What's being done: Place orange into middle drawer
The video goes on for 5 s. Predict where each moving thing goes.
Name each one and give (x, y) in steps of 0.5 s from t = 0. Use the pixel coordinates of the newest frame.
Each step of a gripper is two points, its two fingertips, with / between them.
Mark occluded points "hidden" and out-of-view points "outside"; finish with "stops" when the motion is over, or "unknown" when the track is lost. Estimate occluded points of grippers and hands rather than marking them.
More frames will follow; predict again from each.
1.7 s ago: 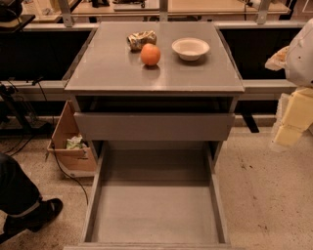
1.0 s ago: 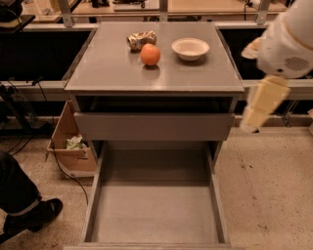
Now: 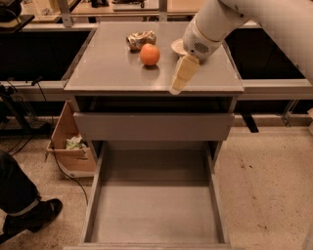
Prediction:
orange: (151, 55) (151, 55) (151, 55) (151, 55) (151, 55) (150, 55) (149, 55) (147, 57) (149, 56) (156, 66) (158, 73)
white robot gripper with yellow fingers: (174, 92)/(185, 38) (167, 91)/(178, 39) (158, 85)/(172, 40) (148, 76)/(166, 41) (139, 67)/(160, 42) (137, 66)/(155, 45) (136, 64)/(150, 48) (137, 65)/(147, 51) (139, 66)/(149, 49) (146, 77)/(157, 58) (148, 84)/(159, 64)

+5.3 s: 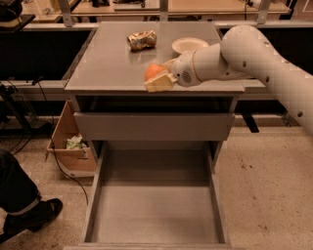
orange: (156, 76) (163, 105) (172, 128) (180, 148) (189, 168) (189, 181) (189, 195) (184, 198) (182, 200) (180, 203) (180, 207)
white robot gripper with yellow fingers: (146, 87)/(157, 67) (154, 118)/(163, 96) (162, 141)/(171, 119) (172, 161)/(179, 139) (181, 181)/(188, 160) (181, 193)/(188, 174) (182, 206)/(188, 188) (176, 209)/(183, 191) (174, 211)/(182, 193) (173, 213)/(180, 195) (173, 218)/(180, 198)

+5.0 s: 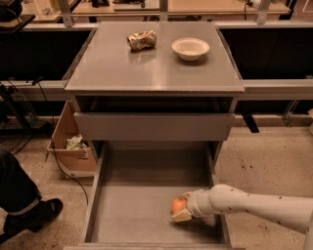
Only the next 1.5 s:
white robot gripper with yellow fingers: (173, 218)/(180, 198) (174, 225)/(189, 190) (179, 219)/(197, 179) (184, 211)/(202, 170)

